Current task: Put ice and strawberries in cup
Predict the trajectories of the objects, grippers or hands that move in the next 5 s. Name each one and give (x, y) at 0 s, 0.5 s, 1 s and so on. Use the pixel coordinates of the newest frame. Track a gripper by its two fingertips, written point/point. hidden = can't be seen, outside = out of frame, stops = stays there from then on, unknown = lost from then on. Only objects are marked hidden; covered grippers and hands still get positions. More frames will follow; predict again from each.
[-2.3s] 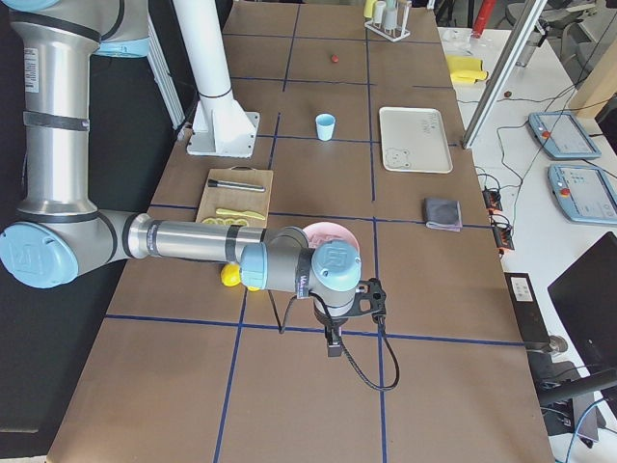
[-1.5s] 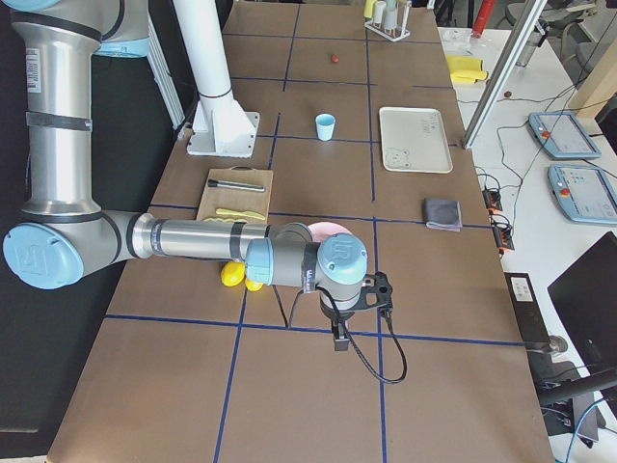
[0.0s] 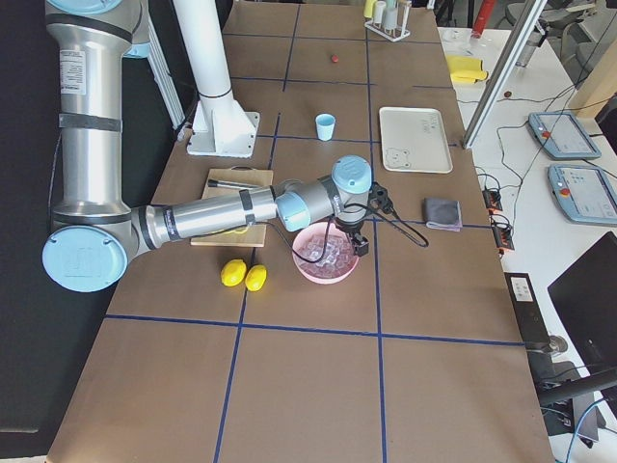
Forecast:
clear ice cube: (343, 256) (343, 256) (343, 256) (343, 256) (344, 252) (347, 244) (350, 234) (357, 213) (363, 192) (354, 159) (340, 122)
robot's right gripper: (336, 228)/(353, 251) (331, 229)/(350, 248) (324, 233)/(343, 252) (320, 240)/(338, 257) (322, 242)/(335, 255) (327, 244)/(332, 249) (340, 236)/(345, 242) (361, 221)/(363, 228) (361, 170)/(362, 177) (347, 126)/(349, 132) (336, 104)/(337, 109)

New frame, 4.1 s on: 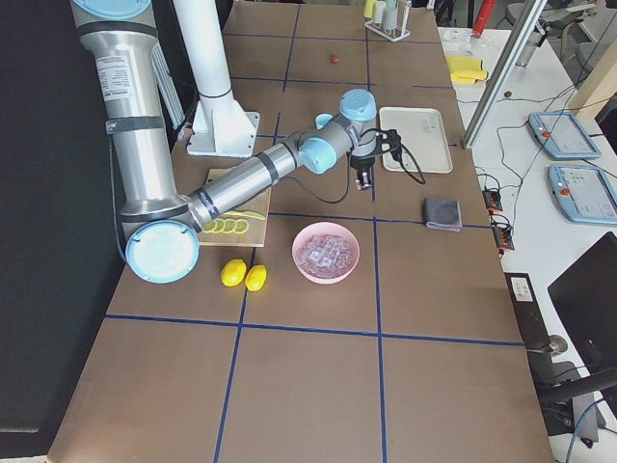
clear ice cube: (364, 187) (350, 150) (336, 113) hidden hidden hidden hidden hidden hidden hidden hidden
robot's right gripper: (357, 156)/(359, 162) (344, 119)/(345, 125) (335, 102)/(336, 107) (330, 107)/(330, 111) (327, 113)/(327, 117) (326, 109)/(327, 116) (327, 102)/(328, 116) (334, 102)/(339, 117) (335, 121)/(344, 137) (332, 156)/(344, 174) (323, 198)/(333, 220)

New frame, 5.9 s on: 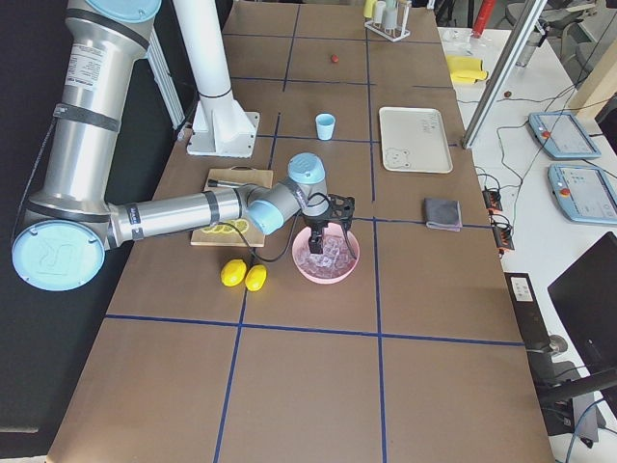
clear ice cube: (308, 261) (308, 261) (308, 261) (308, 261) (315, 253) (325, 241) (336, 222) (345, 177) (348, 138) (336, 116) (329, 112)
robot's right gripper: (324, 230)/(319, 254) (322, 239)/(315, 260) (318, 243)/(312, 262) (317, 247)/(311, 264) (316, 251)/(314, 258) (327, 235)/(326, 243) (341, 219)/(343, 227) (355, 178)/(357, 184) (345, 131)/(346, 137) (336, 111)/(336, 116) (329, 111)/(330, 115)

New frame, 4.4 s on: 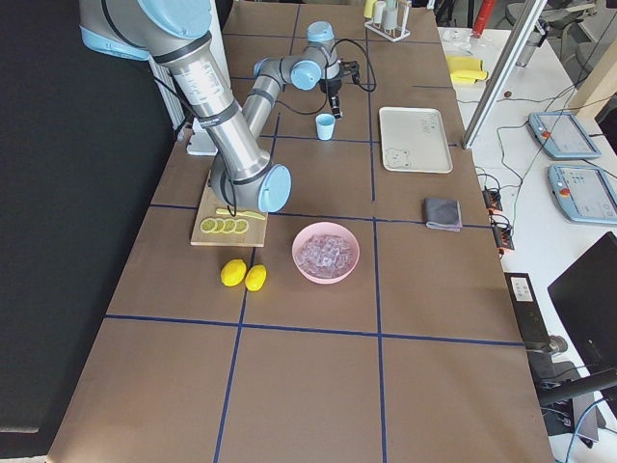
robot's right gripper: (337, 113)/(337, 118) (330, 110)/(331, 114) (326, 111)/(327, 115) (325, 103)/(327, 116) (334, 101)/(337, 116) (343, 118)/(349, 134) (342, 147)/(350, 166) (337, 186)/(338, 210) (340, 218)/(329, 241) (339, 241)/(326, 262) (331, 248)/(320, 266)

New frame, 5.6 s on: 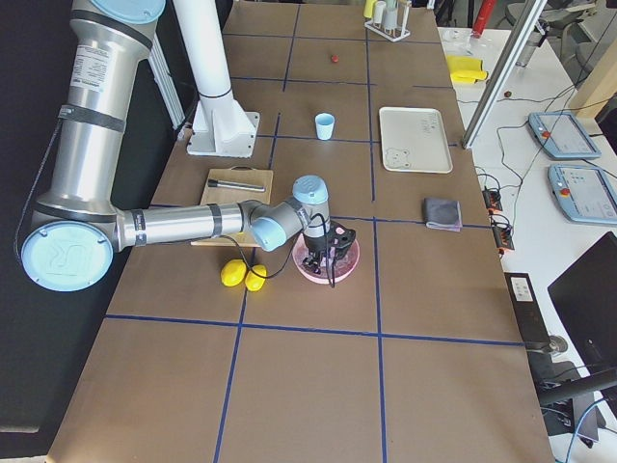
clear ice cube: (312, 267) (318, 259) (324, 251) (332, 241) (347, 220) (351, 175) (349, 144) (340, 127) (332, 110) hidden hidden
robot's right gripper: (327, 258)/(317, 273) (325, 261)/(322, 267) (329, 253)/(326, 259) (341, 238)/(339, 244) (347, 220)/(348, 226) (353, 180)/(356, 186) (345, 132)/(347, 136) (338, 109)/(339, 113) (330, 108)/(331, 111) (329, 107)/(329, 114) (334, 101)/(336, 114)

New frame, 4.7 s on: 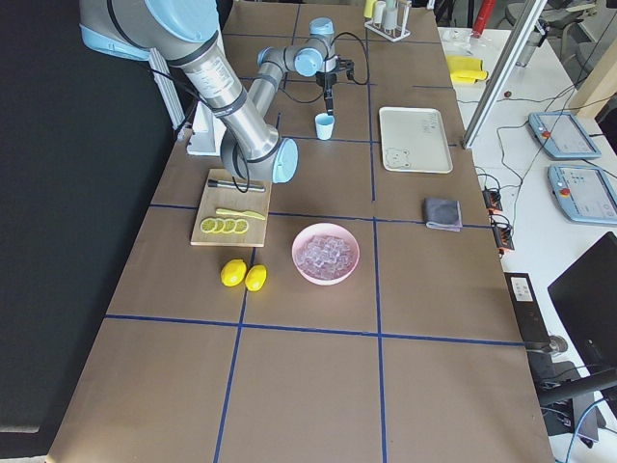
robot's left gripper: outside outside outside outside outside/(348, 2) (344, 10)/(340, 18) (336, 25)/(333, 35) (333, 43)/(330, 53) (333, 52)/(330, 61) (334, 55)/(332, 64) (335, 58)/(332, 65)
robot's right gripper: (328, 106)/(330, 115) (343, 100)/(345, 115) (377, 117)/(383, 133) (400, 169)/(415, 190) (380, 238)/(396, 266) (345, 280)/(354, 314) (340, 284)/(348, 319) stops

